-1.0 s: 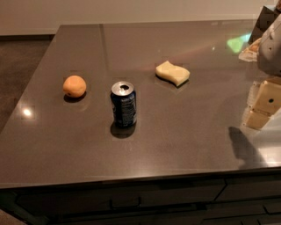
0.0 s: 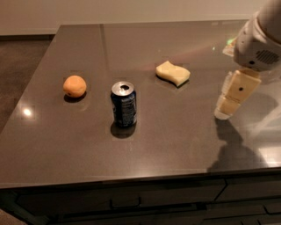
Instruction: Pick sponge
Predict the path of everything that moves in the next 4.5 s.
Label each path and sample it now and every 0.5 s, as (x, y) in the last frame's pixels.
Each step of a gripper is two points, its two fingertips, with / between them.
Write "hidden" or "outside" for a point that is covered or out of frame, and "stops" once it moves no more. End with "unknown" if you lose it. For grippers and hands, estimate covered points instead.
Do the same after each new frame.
yellow sponge: (173, 74) (173, 74) (173, 74) (173, 74) (173, 74) (173, 74) (171, 74) (170, 71) (167, 58) (166, 52)
robot gripper: (221, 116)/(220, 105) (200, 102)/(200, 91) (184, 90)/(187, 79) (178, 88)/(182, 76) (173, 87)/(178, 73) (171, 85)/(178, 73) (172, 82)/(176, 75) (173, 77)/(177, 70) (173, 65)/(176, 59) (172, 59)/(176, 54)

